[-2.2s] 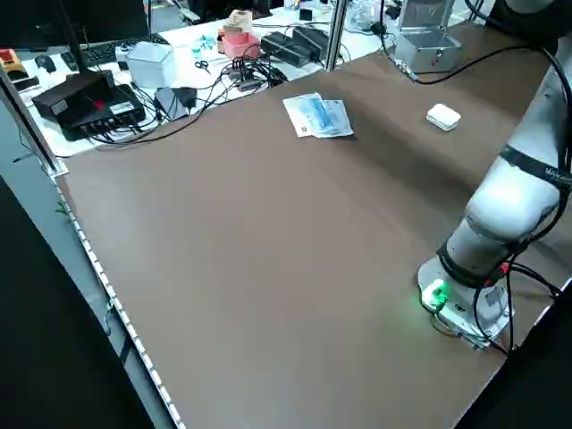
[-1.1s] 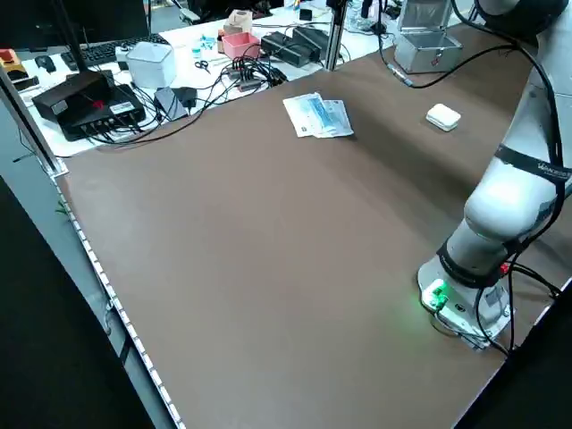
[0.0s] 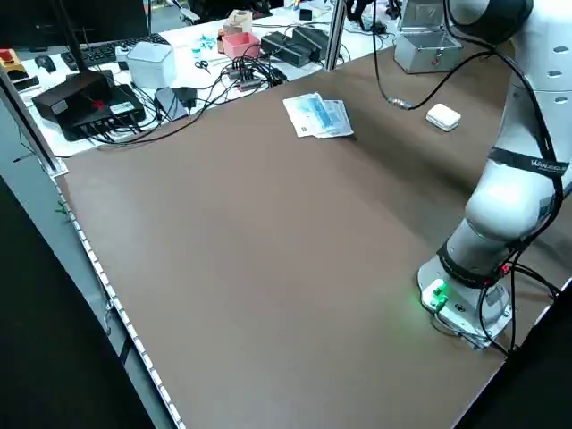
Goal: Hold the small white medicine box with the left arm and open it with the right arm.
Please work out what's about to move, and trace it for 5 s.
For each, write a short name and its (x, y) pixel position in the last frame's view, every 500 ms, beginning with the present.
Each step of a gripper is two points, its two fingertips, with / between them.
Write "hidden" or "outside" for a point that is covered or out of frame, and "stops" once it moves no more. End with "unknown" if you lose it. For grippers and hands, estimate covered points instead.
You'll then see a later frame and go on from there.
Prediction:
left gripper: (363, 28)/(394, 19) (373, 39)/(403, 30) (383, 51)/(412, 41) (393, 63)/(420, 52) (402, 74)/(428, 63) (412, 86)/(436, 73) (419, 95)/(441, 83) (424, 103)/(445, 90) (427, 108)/(447, 96) (430, 113)/(448, 102) (432, 116)/(449, 105)
right gripper: outside outside outside outside outside (443, 60)/(465, 66) (446, 74)/(467, 81) (447, 86)/(468, 93) (448, 94)/(467, 101) (449, 102)/(467, 109) (449, 106)/(465, 113)

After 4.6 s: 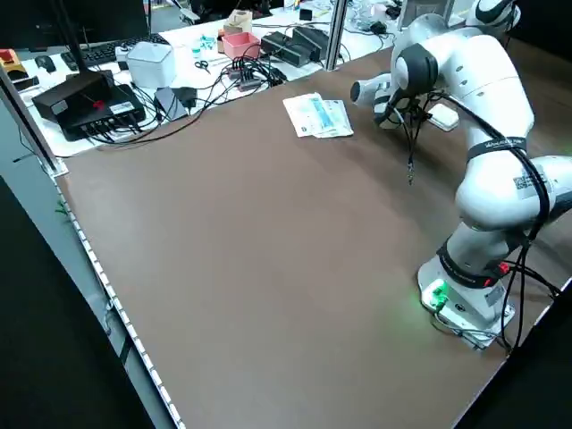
right gripper: (449, 104)/(467, 111) (449, 107)/(465, 113) (449, 110)/(464, 116) (449, 112)/(462, 118) (451, 114)/(459, 118) (451, 114)/(459, 118) (451, 113)/(458, 116) (450, 110)/(457, 114) (447, 107)/(454, 111) (444, 104)/(451, 107) (441, 103)/(448, 106)

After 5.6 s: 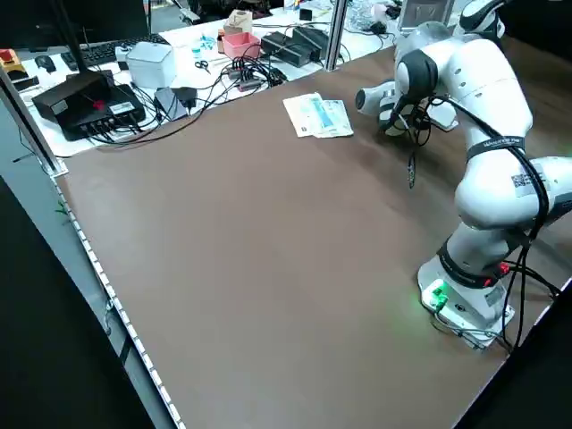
left gripper: (433, 120)/(450, 109) (433, 120)/(449, 109) (426, 118)/(443, 107) (415, 111)/(434, 98) (403, 98)/(425, 85) (389, 87)/(413, 74) (372, 79)/(397, 67) (354, 72)/(380, 59) (339, 64)/(366, 52) (328, 56)/(355, 45) (316, 48)/(344, 38)
right gripper: (439, 102)/(446, 105) (439, 102)/(446, 105) (438, 102)/(445, 105) (436, 106)/(443, 109) (435, 115)/(440, 118) (433, 123)/(437, 125) (430, 125)/(434, 127) (425, 122)/(430, 124) (423, 121)/(427, 122) outside outside

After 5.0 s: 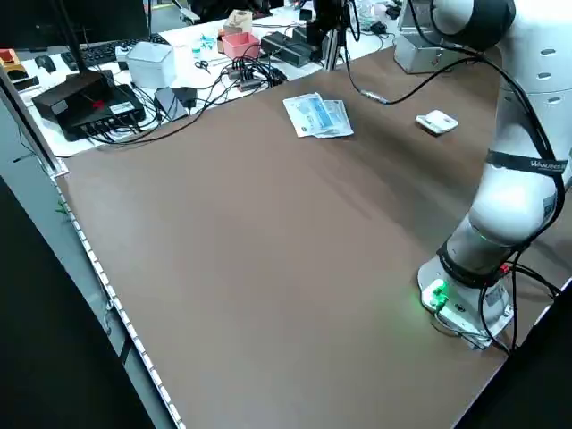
left gripper: (316, 48)/(344, 38) (317, 39)/(344, 30) (318, 30)/(344, 21) (318, 26)/(344, 17) stops

